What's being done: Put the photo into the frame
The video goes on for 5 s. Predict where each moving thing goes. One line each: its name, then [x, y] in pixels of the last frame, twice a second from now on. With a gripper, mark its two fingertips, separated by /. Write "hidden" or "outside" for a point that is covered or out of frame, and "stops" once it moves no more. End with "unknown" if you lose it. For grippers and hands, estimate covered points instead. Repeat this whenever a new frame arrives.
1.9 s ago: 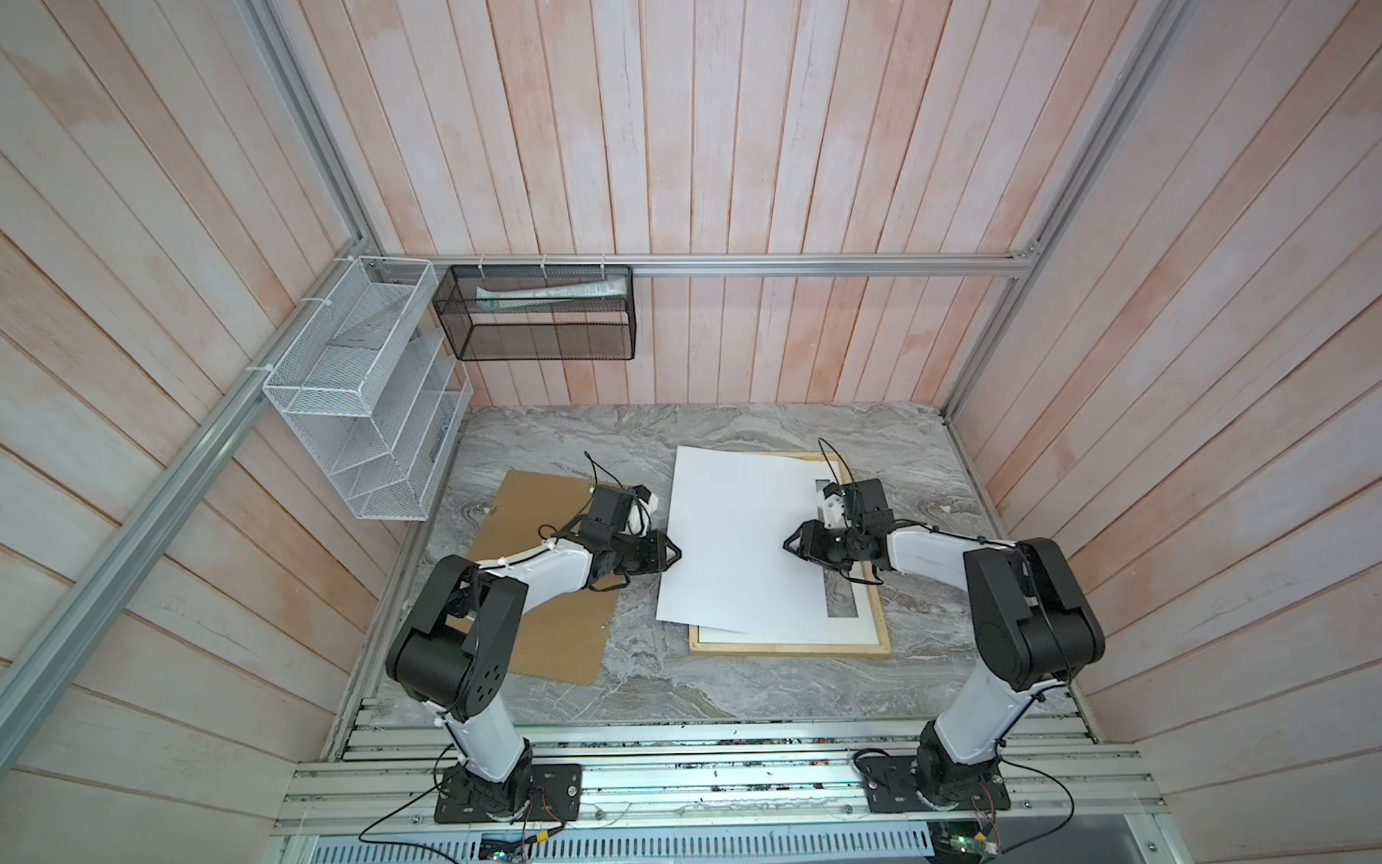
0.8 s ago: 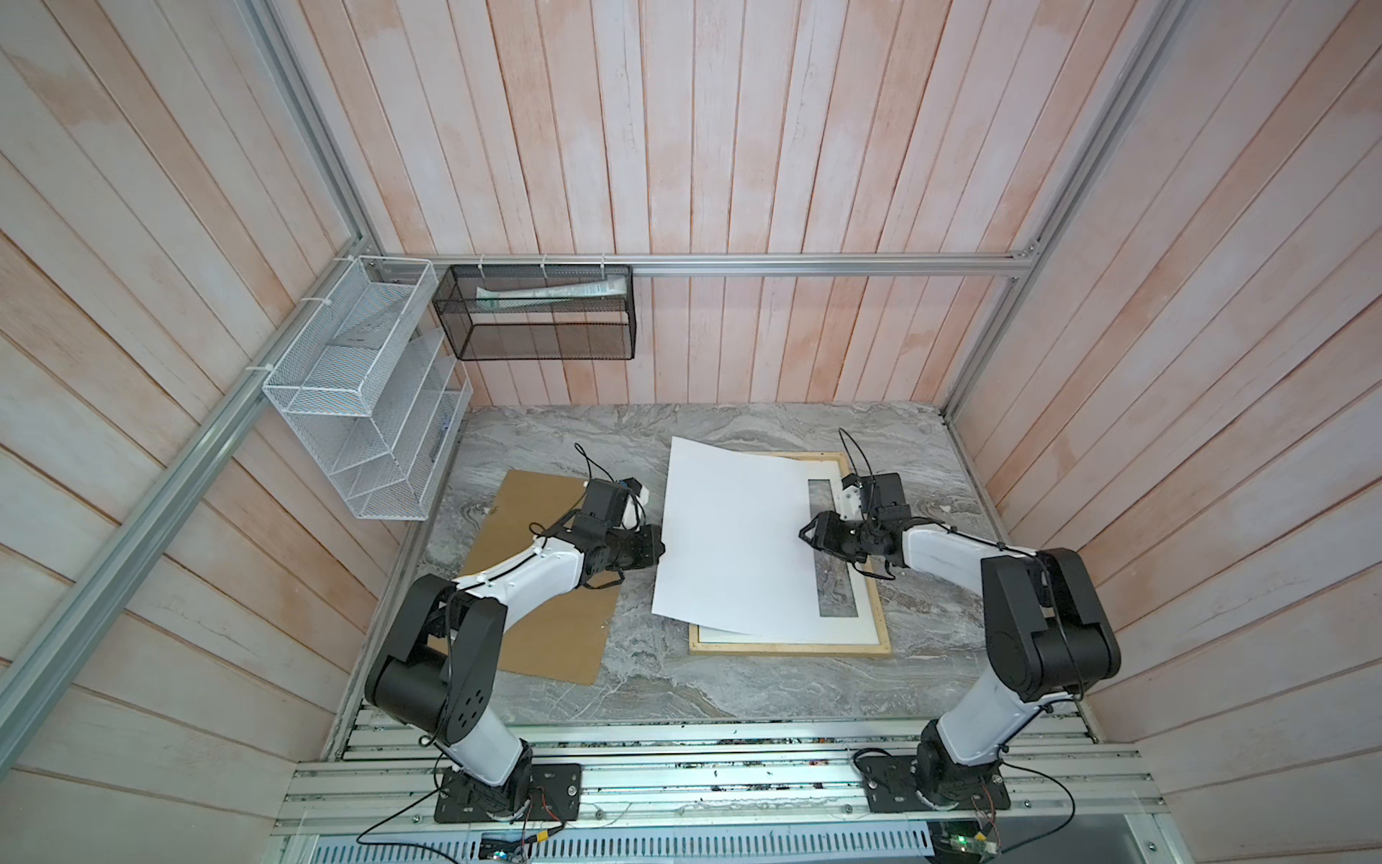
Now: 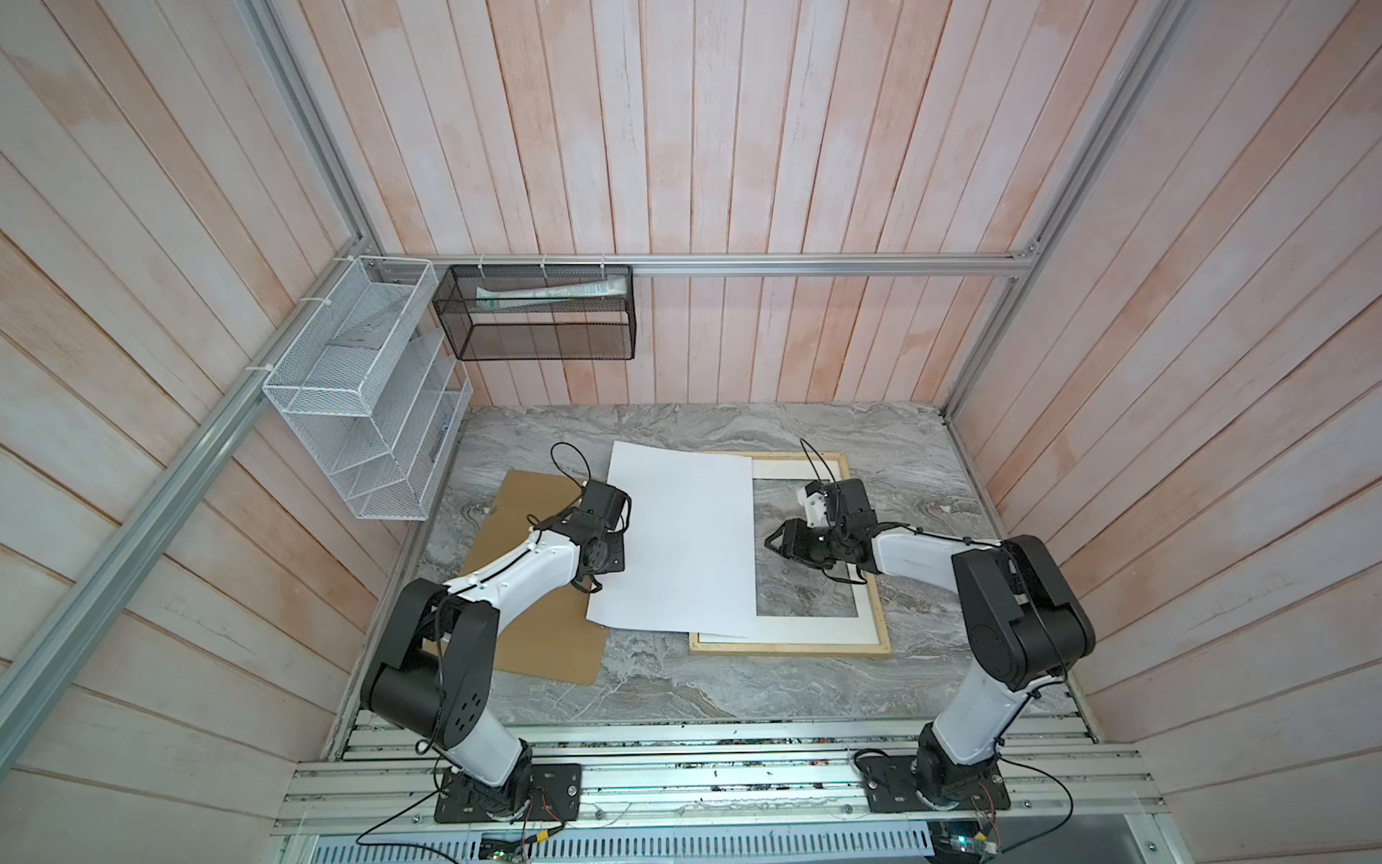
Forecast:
white photo sheet: [678, 538] [669, 531] [669, 529] [679, 525] [688, 520] [716, 526] [754, 538] [782, 546] stops
robot's left gripper: [598, 556]/[599, 556] [594, 554]/[595, 554] [596, 553]/[596, 552] [599, 552]/[600, 552] [616, 542]/[617, 542] [657, 544]/[658, 543] [698, 551]/[699, 551] [713, 565]/[714, 565] [707, 566]/[720, 566] [696, 569]/[713, 568] [686, 563]/[706, 563]
robot's right gripper: [767, 542]/[783, 549] [739, 543]/[754, 550] [731, 544]/[745, 550] [735, 541]/[739, 542] [747, 535]/[747, 536] [792, 530]/[792, 531] [839, 556]/[839, 556] [851, 566]/[860, 570] [849, 564]/[863, 571] [845, 561]/[859, 567] [852, 557]/[871, 564]

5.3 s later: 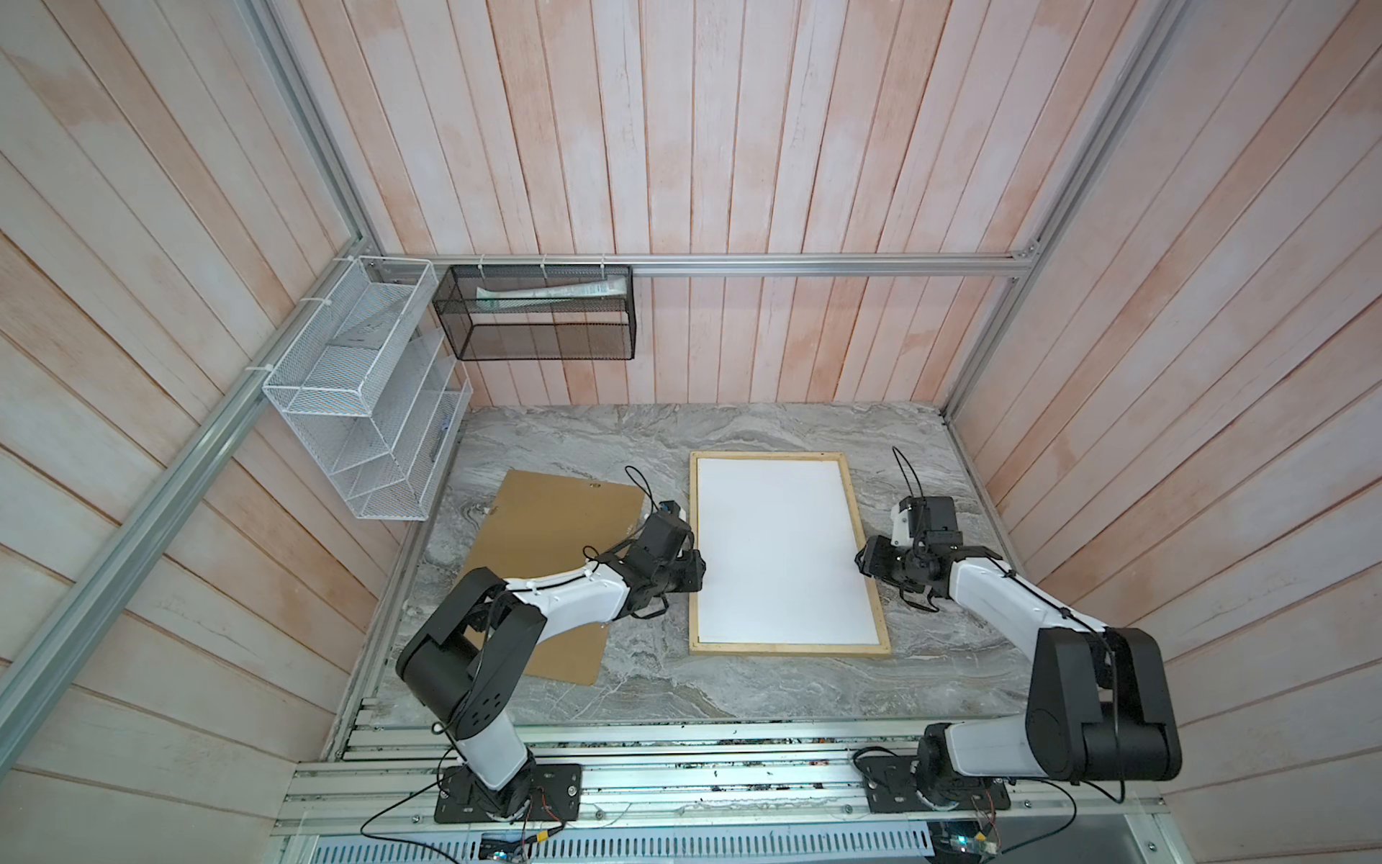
robot's left gripper: [685, 567]/[705, 567] [686, 578]/[706, 577] [695, 570]/[714, 569] [695, 553]/[715, 552] [637, 536]/[664, 531] [590, 588]/[616, 578] [599, 612]/[626, 601] [606, 617]/[631, 605] [597, 630]/[624, 618] [579, 655]/[609, 640] [611, 638]/[640, 626]
robot's right gripper: [859, 558]/[881, 567] [858, 563]/[875, 571] [862, 558]/[873, 563] [860, 546]/[873, 553] [856, 541]/[874, 550] [858, 537]/[876, 546] stops

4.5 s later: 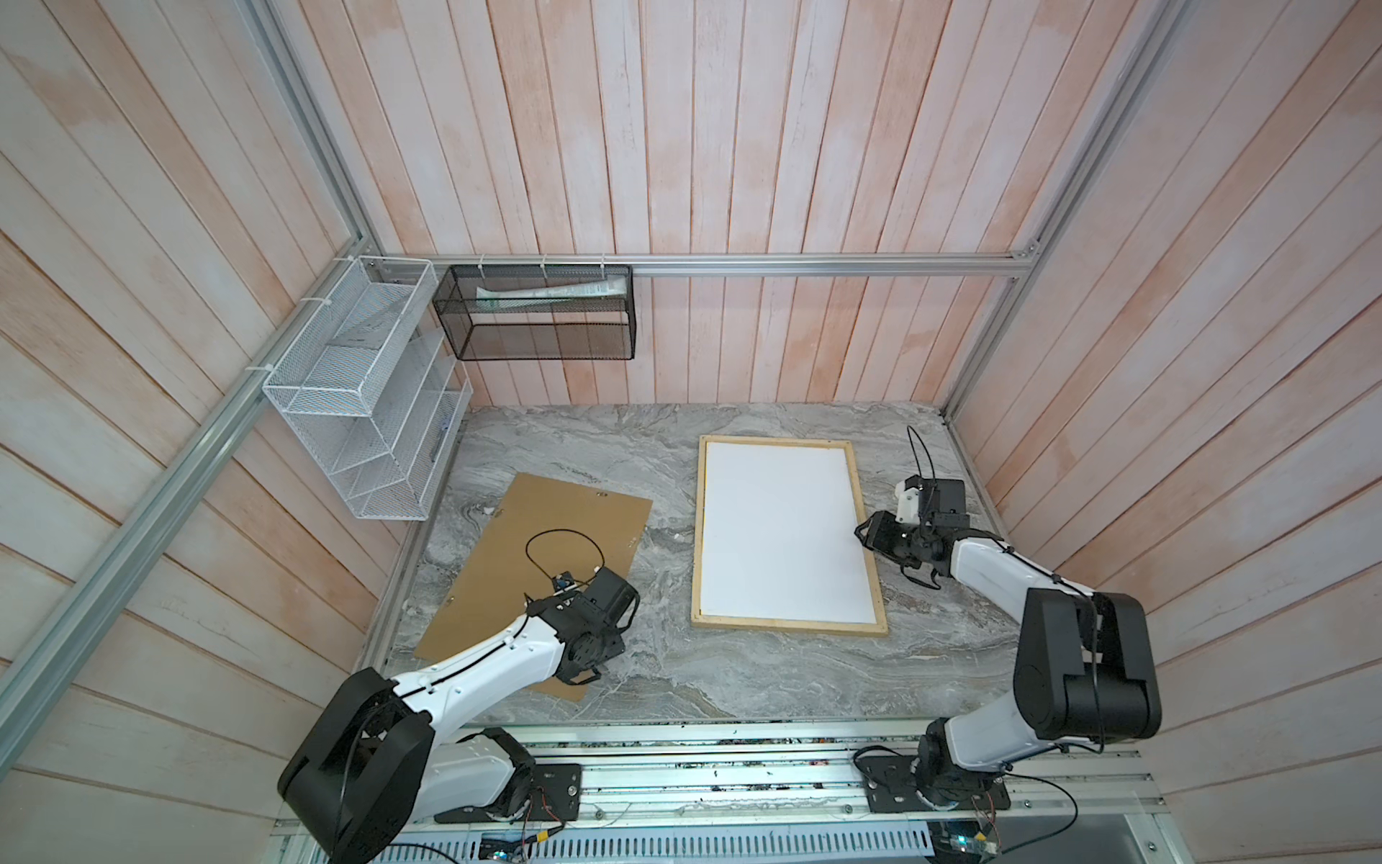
brown backing board: [542, 577] [553, 561] [564, 545] [574, 529] [574, 529] [574, 529] [575, 528] [578, 524] [587, 516] [607, 513] [634, 515]
robot's left gripper: [579, 655]/[609, 640] [611, 638]/[640, 626] [656, 551]/[680, 543] [599, 559]/[628, 550] [517, 631]/[552, 603] [496, 636]/[531, 604] [508, 634]/[542, 605] [515, 623]/[546, 598] [521, 618]/[553, 596] [539, 613]/[572, 594] [556, 600]/[588, 584]
robot's right gripper: [858, 530]/[876, 540] [857, 527]/[875, 537] [824, 523]/[841, 531] [716, 522]/[736, 523] [665, 529]/[685, 529] [657, 550]/[677, 550] [652, 558]/[673, 558] [650, 559]/[670, 559] [655, 546]/[674, 547] [674, 547]/[693, 549] [697, 569]/[717, 571]

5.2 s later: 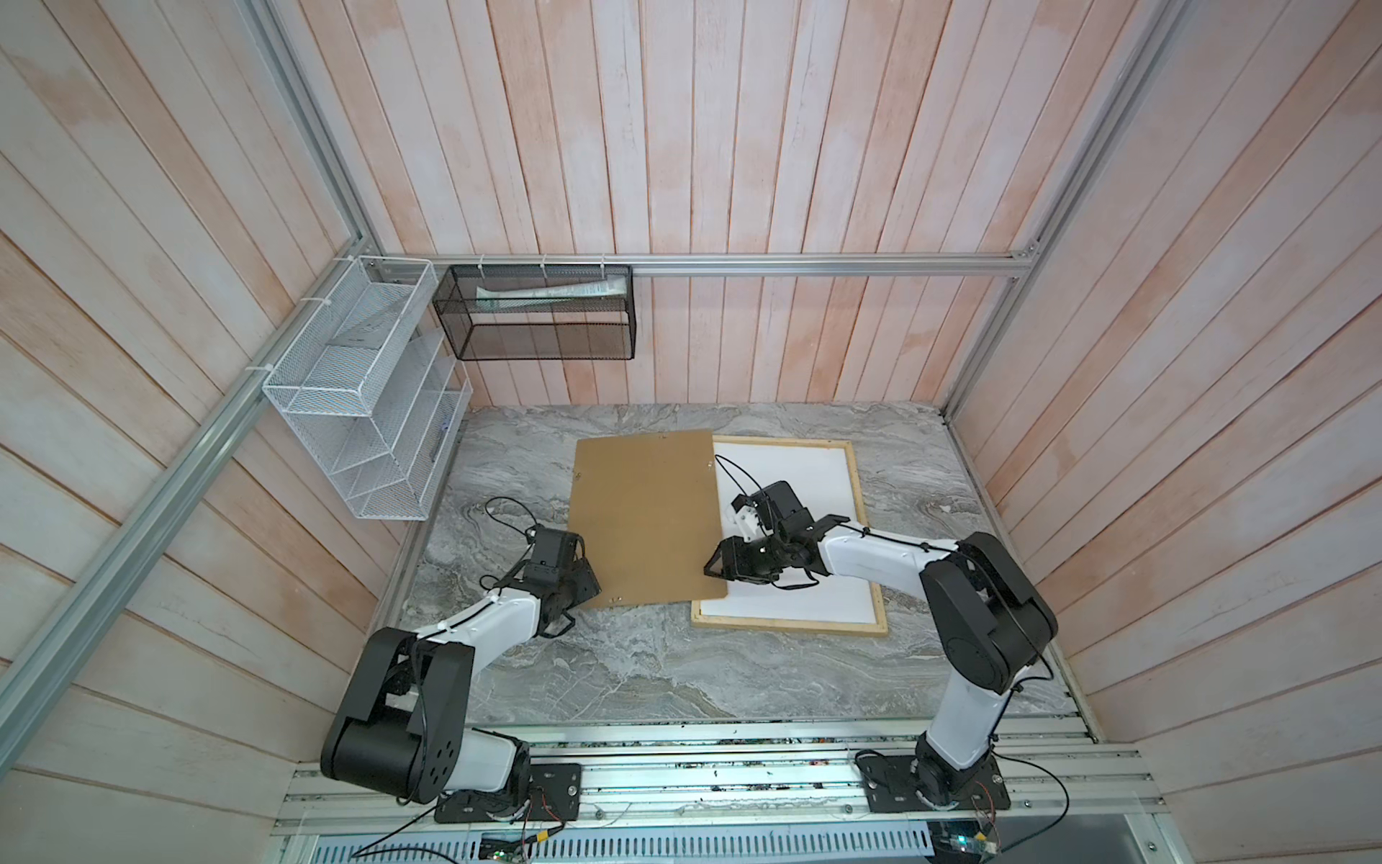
brown backing board: [646, 516] [653, 511] [657, 507] [658, 504] [657, 497] [656, 490] [653, 488] [648, 484] [717, 460] [773, 476] [779, 500]
robot's left gripper: [561, 594]/[593, 579] [574, 591]/[605, 576] [581, 590]/[612, 575] [583, 588]/[614, 573] [585, 586]/[615, 572] [586, 585]/[616, 572] [590, 584]/[619, 570] [589, 583]/[619, 570] [591, 531]/[622, 518] [632, 542]/[659, 531] [664, 545]/[690, 536]
robot's right gripper: [704, 570]/[724, 573] [718, 559]/[737, 563] [725, 550]/[744, 555] [730, 545]/[748, 551] [725, 538]/[740, 543] [721, 518]/[730, 523] [712, 510]/[717, 513] [717, 504]/[717, 504] [786, 489]/[786, 489] [842, 522]/[843, 522] [842, 546]/[843, 546]

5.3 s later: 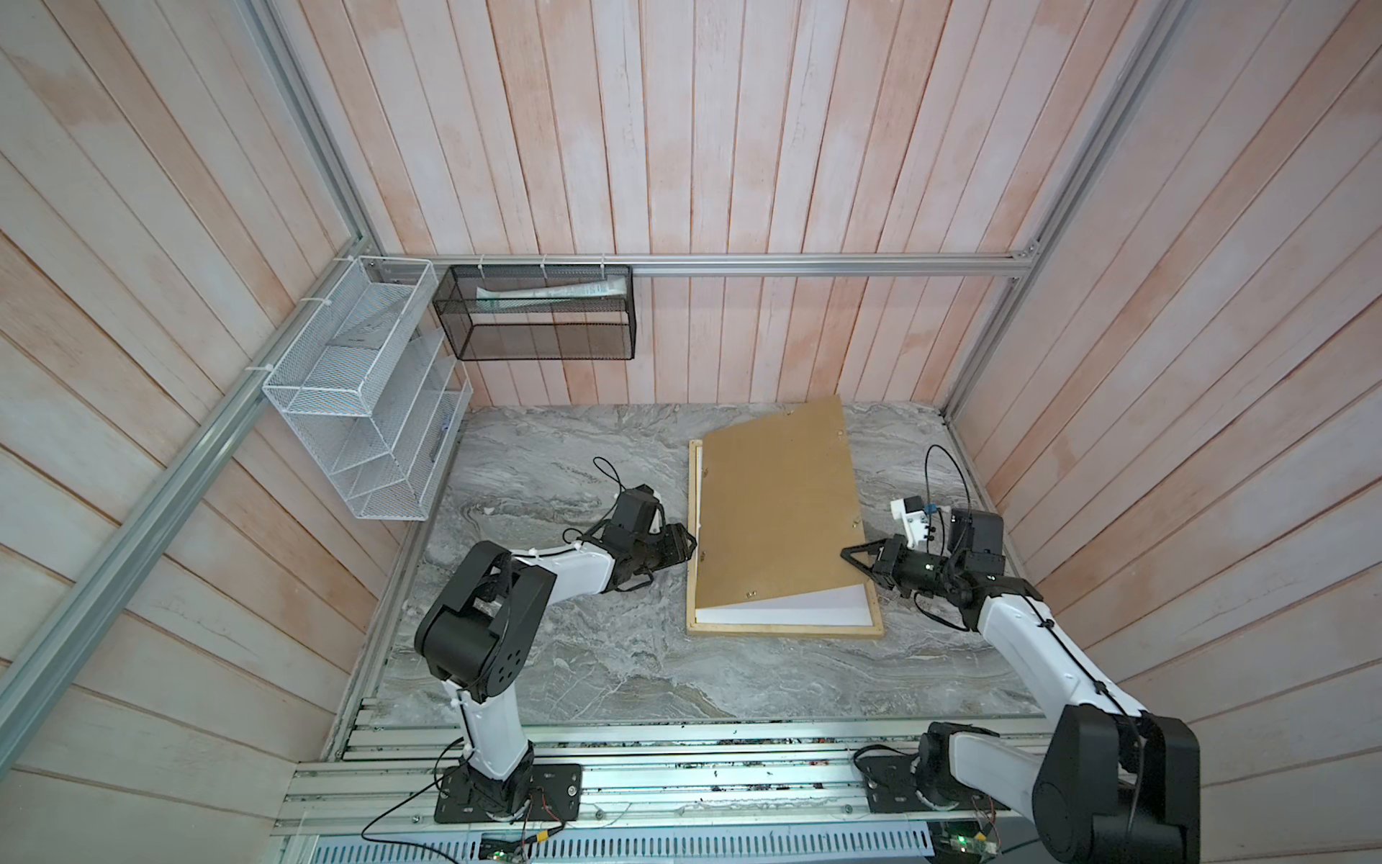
white photo sheet: [780, 534] [777, 534] [768, 535] [759, 536] [749, 538] [718, 542] [706, 544] [706, 544] [706, 544] hidden hidden
wooden picture frame: [780, 534] [777, 534] [768, 535] [759, 536] [749, 538] [718, 542] [706, 544] stops
brown backing board: [777, 505] [775, 514] [765, 518] [755, 521] [745, 525] [717, 530] [706, 535] stops
robot's left gripper: [672, 550]/[696, 542] [677, 549]/[699, 542] [672, 549]/[692, 543] [671, 549]/[691, 543] [658, 547]/[678, 541] [616, 556]/[637, 548] stops
robot's right gripper: [844, 553]/[845, 553] [844, 558]/[845, 559] [843, 564]/[843, 565] [844, 570]/[844, 571] [813, 575]/[814, 575] [784, 572]/[784, 573] [787, 574]/[793, 578] [791, 576]/[803, 583] [791, 576]/[806, 584] stops

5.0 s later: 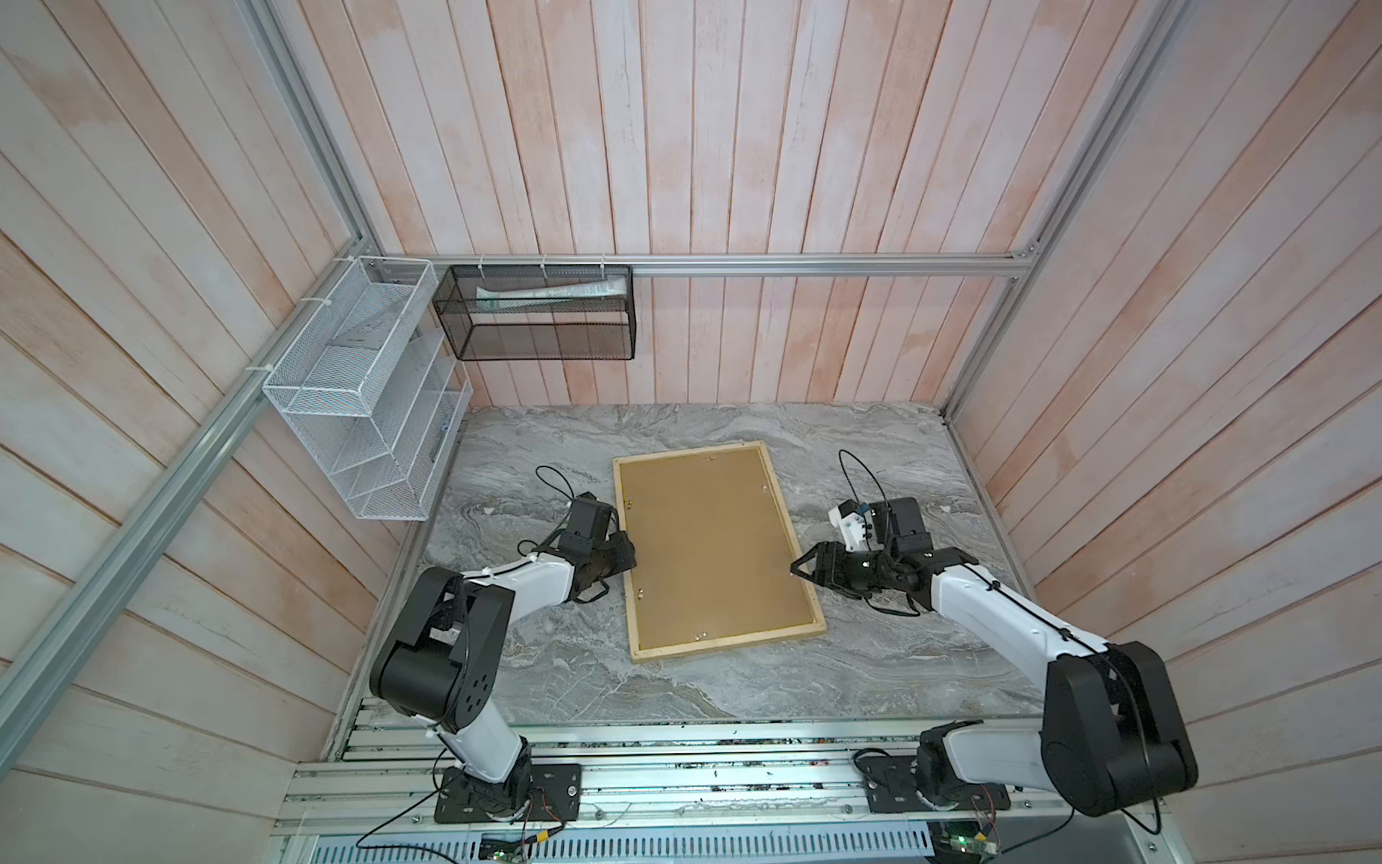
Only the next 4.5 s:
wooden picture frame: [706, 544] [706, 544] [723, 544] [739, 544] stops
brown backing board: [706, 544] [706, 544] [723, 544] [739, 544] stops
robot's left gripper: [612, 556]/[633, 549] [620, 557]/[634, 552] [636, 554]/[647, 551] [653, 553]/[668, 550] [653, 554]/[668, 552] [655, 557]/[666, 555] [661, 559]/[676, 558] [659, 542]/[674, 541] stops
robot's right gripper: [793, 567]/[814, 576] [794, 565]/[814, 574] [791, 556]/[808, 565] [776, 561]/[793, 568] [737, 563]/[751, 565] [702, 544]/[719, 544] [690, 525]/[708, 527] [679, 508]/[695, 514] [669, 497]/[683, 507] [661, 493]/[673, 505]

